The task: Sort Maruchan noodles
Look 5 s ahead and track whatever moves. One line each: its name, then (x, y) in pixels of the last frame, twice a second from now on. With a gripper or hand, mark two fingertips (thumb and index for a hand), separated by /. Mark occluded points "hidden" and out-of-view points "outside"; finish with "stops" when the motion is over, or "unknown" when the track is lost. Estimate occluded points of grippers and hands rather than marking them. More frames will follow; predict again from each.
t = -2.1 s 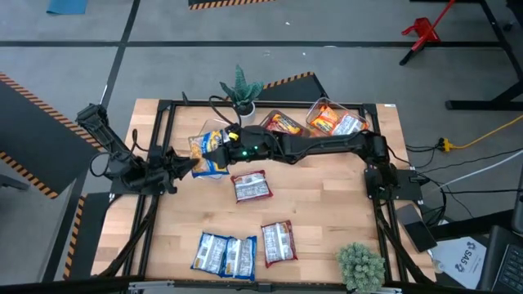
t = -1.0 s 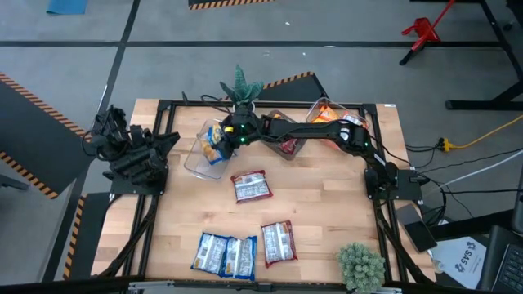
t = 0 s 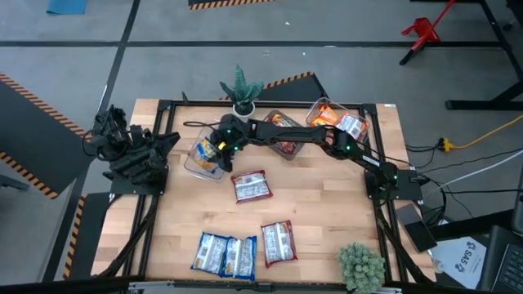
blue noodle packet: (208, 154) (210, 157) (213, 161) (215, 164) stops
robot's left gripper: (178, 133)/(180, 136) (178, 133)/(180, 136) (178, 133)/(180, 136) (178, 133)/(180, 136) (178, 133)/(180, 136) (180, 141)/(180, 145) (183, 188)/(181, 193) (183, 223)/(179, 227) (199, 218)/(199, 223) (204, 236)/(204, 241) (199, 243)/(199, 249)
robot's right gripper: (207, 160)/(207, 155) (211, 163)/(211, 157) (211, 149)/(212, 138) (218, 147)/(220, 138) (218, 160)/(218, 152) (221, 130)/(222, 120) (245, 125)/(246, 115) (262, 154)/(260, 145) (301, 183)/(301, 172) (308, 213)/(311, 201) (298, 240)/(305, 221)

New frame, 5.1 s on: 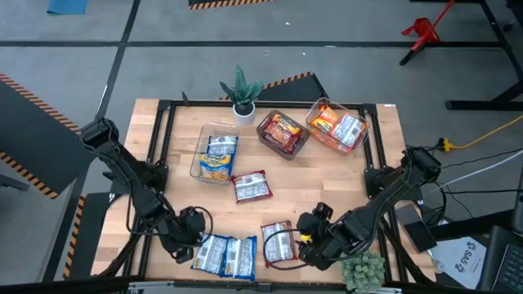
blue noodle packet: (211, 253) (211, 253) (211, 253) (212, 255) (213, 260) (213, 264) (213, 261) (219, 248) (223, 240) (226, 237) (228, 231)
blue noodle packet: (239, 257) (239, 257) (239, 257) (241, 258) (243, 260) (246, 262) (249, 262) (250, 256) (251, 252) stops
robot's left gripper: (202, 241)/(202, 246) (202, 237)/(204, 242) (202, 234)/(205, 244) (201, 231)/(207, 239) (204, 243)/(210, 250) (207, 246)/(209, 248) (211, 246)/(211, 246) (222, 231)/(222, 231) (226, 226)/(226, 226) (227, 223)/(227, 223) (231, 218)/(231, 218)
robot's right gripper: (295, 241)/(303, 222) (288, 242)/(296, 224) (286, 240)/(295, 222) (286, 240)/(295, 222) (286, 240)/(295, 222) (286, 238)/(295, 220) (284, 234)/(294, 216) (273, 226)/(282, 207) (246, 224)/(248, 204) (235, 234)/(235, 215) (233, 235)/(232, 221)

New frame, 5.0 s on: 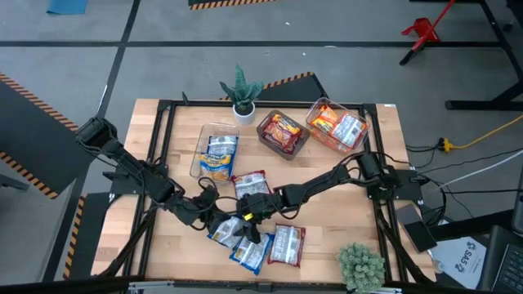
blue noodle packet: (228, 231) (229, 229) (220, 209) (213, 180) (213, 153) (217, 153) (217, 151) (219, 149) stops
robot's left gripper: (231, 218)/(231, 218) (230, 217)/(230, 219) (209, 205)/(208, 207) (199, 186)/(197, 187) (189, 174)/(187, 176) (191, 174)/(189, 175) (192, 173)/(191, 175) (192, 172)/(191, 174) (193, 168)/(192, 170) (194, 163)/(194, 166) (194, 163)/(194, 165)
robot's right gripper: (233, 235)/(232, 221) (234, 226)/(234, 224) (227, 216)/(227, 215) (218, 163)/(218, 161) (223, 132)/(222, 130) (221, 142)/(220, 141) (221, 142)/(218, 140) (230, 136)/(222, 128) (239, 138)/(233, 128) (232, 152)/(228, 142) (233, 150)/(231, 143)

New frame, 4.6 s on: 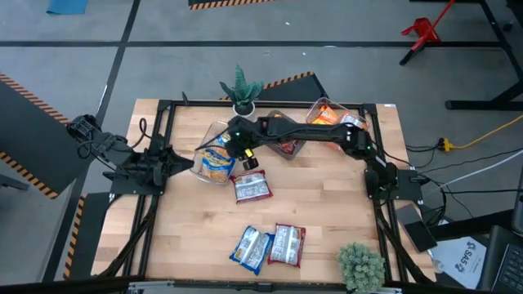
dark red noodle packet: (287, 245) (287, 245) (287, 245) (285, 246) (283, 248) (278, 251) (277, 248) (278, 239) (270, 185) (279, 134) (281, 133)
robot's left gripper: (194, 163)/(194, 165) (194, 163)/(194, 165) (194, 164)/(194, 166) (201, 186)/(201, 189) (213, 207)/(213, 212) (213, 209)/(213, 215) (214, 206)/(215, 212) (214, 205)/(215, 211) (215, 204)/(215, 210) (216, 198)/(217, 204) (215, 193)/(217, 199)
robot's right gripper: (232, 153)/(228, 144) (232, 148)/(230, 141) (231, 137)/(230, 130) (268, 185)/(267, 177) (298, 241)/(296, 223) (284, 248)/(283, 232) (281, 244)/(281, 239) (283, 234)/(283, 234) (280, 184)/(280, 184) (291, 130)/(291, 130) (305, 117)/(305, 117)

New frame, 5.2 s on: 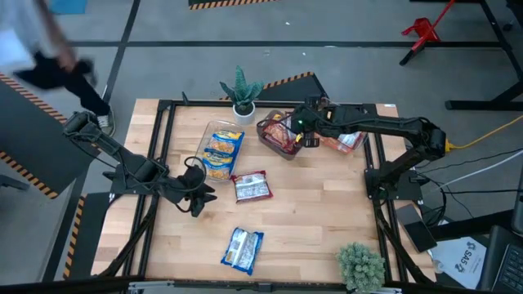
human hand: (74, 65)/(69, 71) (34, 149)/(27, 160) outside outside outside outside outside outside outside outside outside
robot's left gripper: (215, 192)/(217, 198) (214, 190)/(216, 196) (213, 189)/(216, 195) (213, 189)/(216, 195) (214, 184)/(217, 190) (214, 182)/(217, 188) (214, 179)/(217, 185) (214, 179)/(217, 184) (214, 178)/(217, 184) (212, 191)/(214, 198) (225, 199)/(226, 206)
robot's right gripper: (304, 116)/(304, 116) (298, 126)/(298, 126) (295, 130)/(295, 129) (297, 132)/(295, 125) (277, 133)/(277, 127) (293, 138)/(292, 132) (284, 129)/(283, 123) (284, 134)/(283, 129) (292, 143)/(291, 137) (283, 131)/(283, 124) (283, 180)/(287, 173)

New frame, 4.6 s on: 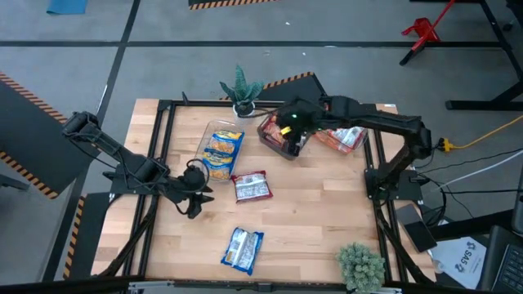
dark red noodle packet: (251, 186) (251, 186) (250, 187) (249, 188) (248, 189) (250, 188) (262, 162) (276, 127) stops
robot's left gripper: (213, 192)/(214, 199) (229, 202)/(229, 209) (236, 201)/(238, 208) (241, 203)/(243, 210) (242, 206)/(244, 212) (240, 214)/(241, 221) (233, 204)/(234, 211) (230, 190)/(232, 196) (227, 187)/(229, 194) stops
robot's right gripper: (279, 133)/(281, 127) (277, 188)/(283, 180) (267, 183)/(277, 178) (256, 187)/(265, 183) (252, 192)/(258, 189) (255, 192)/(255, 192) (270, 170)/(270, 170) (286, 116)/(286, 116) (287, 111)/(287, 111) (283, 118)/(283, 117) (285, 136)/(285, 126)

